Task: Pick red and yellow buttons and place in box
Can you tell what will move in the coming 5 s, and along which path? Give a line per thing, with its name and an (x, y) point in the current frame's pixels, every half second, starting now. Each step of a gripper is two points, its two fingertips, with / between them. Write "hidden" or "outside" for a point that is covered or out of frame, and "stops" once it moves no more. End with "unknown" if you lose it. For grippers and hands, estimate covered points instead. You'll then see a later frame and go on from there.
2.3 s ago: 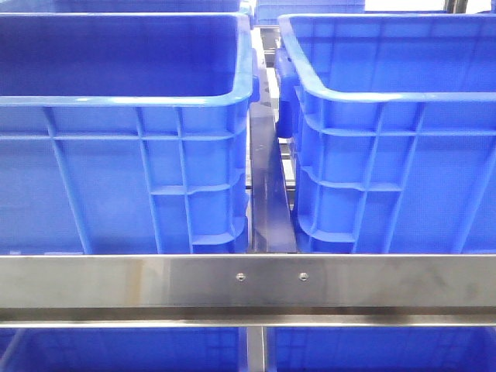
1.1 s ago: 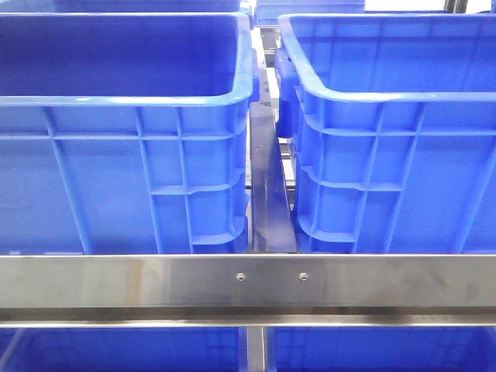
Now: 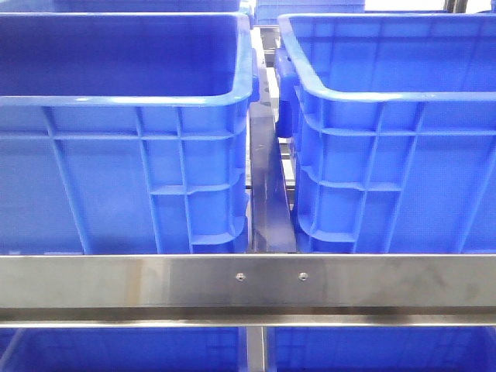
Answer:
left gripper: outside outside outside (75, 116)/(130, 112) (85, 137)/(125, 134) (101, 99)/(132, 95) (118, 37)/(146, 33) outside outside outside outside

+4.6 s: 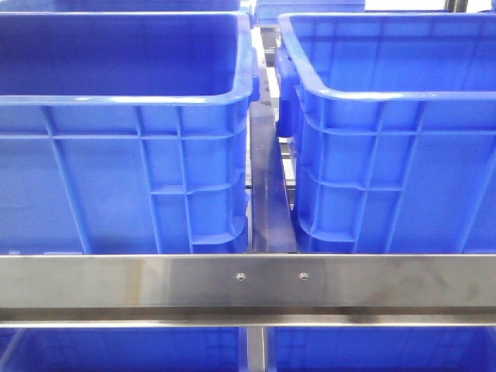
red push button: hidden hidden hidden hidden hidden hidden hidden hidden hidden (447, 3) (411, 71)

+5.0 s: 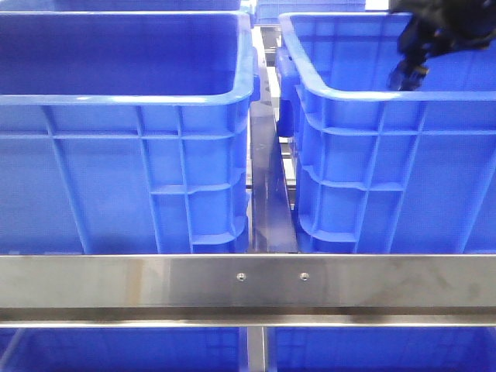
red push button: (411, 71) hidden hidden (405, 98) stops
left gripper: outside outside outside outside outside outside outside outside outside (0, 112)/(22, 105) (1, 137)/(27, 129)
right gripper: (401, 52)/(426, 57) (392, 92)/(417, 95) (386, 105)/(426, 107) (386, 65)/(436, 66) outside outside outside outside outside outside outside

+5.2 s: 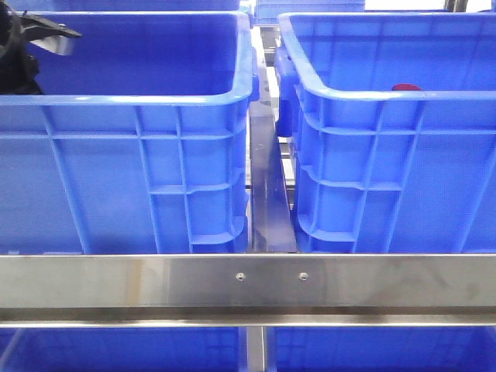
left gripper: (2, 149)/(29, 141) (10, 96)/(37, 91) (18, 44)/(44, 40) (25, 2)/(50, 0) outside outside outside outside outside outside outside

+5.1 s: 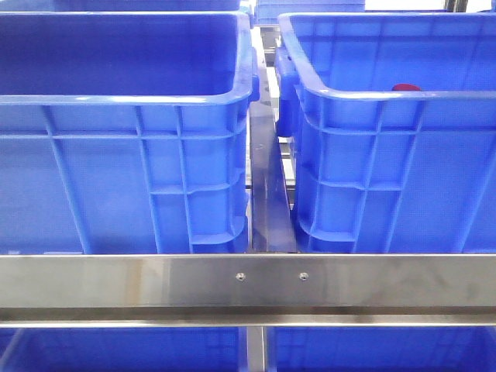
yellow push button: hidden hidden hidden hidden hidden hidden (491, 78) (481, 93) (477, 96) stops
right gripper: outside outside outside outside outside outside (479, 58)/(494, 63) (458, 90)/(493, 93) (457, 72)/(493, 75) (460, 28)/(494, 31) outside

